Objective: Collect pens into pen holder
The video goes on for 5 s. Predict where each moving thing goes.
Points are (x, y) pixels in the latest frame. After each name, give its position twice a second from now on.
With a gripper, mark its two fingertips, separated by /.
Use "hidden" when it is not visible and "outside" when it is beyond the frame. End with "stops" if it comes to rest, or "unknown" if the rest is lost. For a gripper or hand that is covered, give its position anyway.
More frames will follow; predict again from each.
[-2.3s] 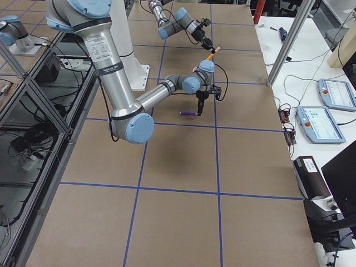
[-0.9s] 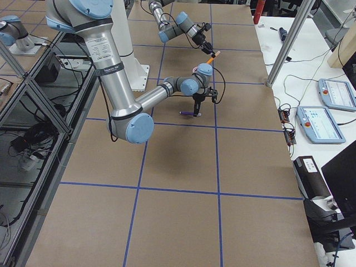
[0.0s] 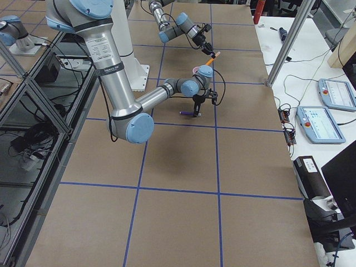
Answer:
purple pen: (190, 113) (190, 113) (190, 113) (190, 113) (190, 113) (190, 113) (190, 113) (191, 111) (192, 106) (196, 101) (200, 95)
robot's left gripper: (215, 58)/(215, 59) (215, 58)/(215, 59) (215, 58)/(215, 59) (216, 58)/(215, 59) (216, 58)/(215, 59) (216, 58)/(215, 59) (216, 58)/(215, 59) (216, 58)/(215, 58) (215, 58)/(215, 59) (212, 61)/(211, 62) (206, 66)/(205, 67)
robot's right gripper: (195, 112)/(195, 117) (195, 113)/(194, 117) (195, 113)/(194, 117) (195, 113)/(194, 116) (194, 113)/(194, 116) (194, 113)/(194, 116) (194, 113)/(194, 116) (194, 113)/(194, 115) (196, 106)/(196, 108) (200, 100)/(200, 102) (204, 95)/(204, 97)

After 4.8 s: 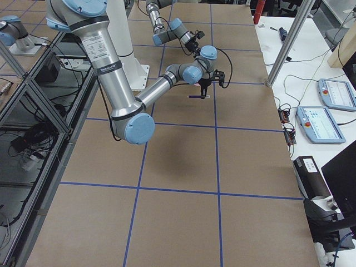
purple pen: (199, 97) (204, 90) (211, 81) (218, 71) (215, 67) (209, 65) (204, 63) (203, 64) (202, 65) (201, 69) (200, 72)
robot's left gripper: (207, 65)/(207, 65) (205, 67)/(203, 69) (206, 60)/(203, 64) (220, 48)/(217, 51) (226, 35)/(224, 38) stops
robot's right gripper: (203, 97)/(202, 99) (208, 90)/(208, 92) (216, 80)/(216, 82) (222, 69)/(223, 71) (220, 61)/(221, 63) (213, 56)/(214, 58) (206, 60)/(207, 62) (206, 61)/(207, 63) (205, 61)/(206, 63) (205, 63)/(206, 64) (204, 60)/(207, 65)

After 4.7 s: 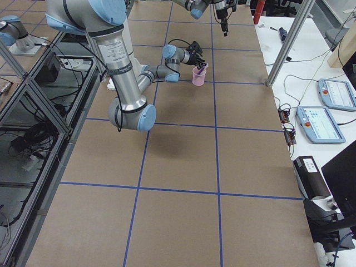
robot's left gripper: (227, 34)/(226, 37) (227, 34)/(226, 37) (229, 27)/(227, 30) (231, 17)/(228, 21) (225, 9)/(221, 14) (216, 5)/(213, 11) outside/(210, 2) outside outside outside outside
robot's right gripper: (204, 62)/(206, 65) (203, 57)/(207, 65) (204, 49)/(209, 60) (213, 55)/(216, 67) (223, 86)/(223, 100) (222, 128)/(222, 142) (226, 149)/(226, 165) (219, 161)/(220, 181) (209, 172)/(208, 192) (202, 176)/(200, 196) (199, 175)/(197, 195)

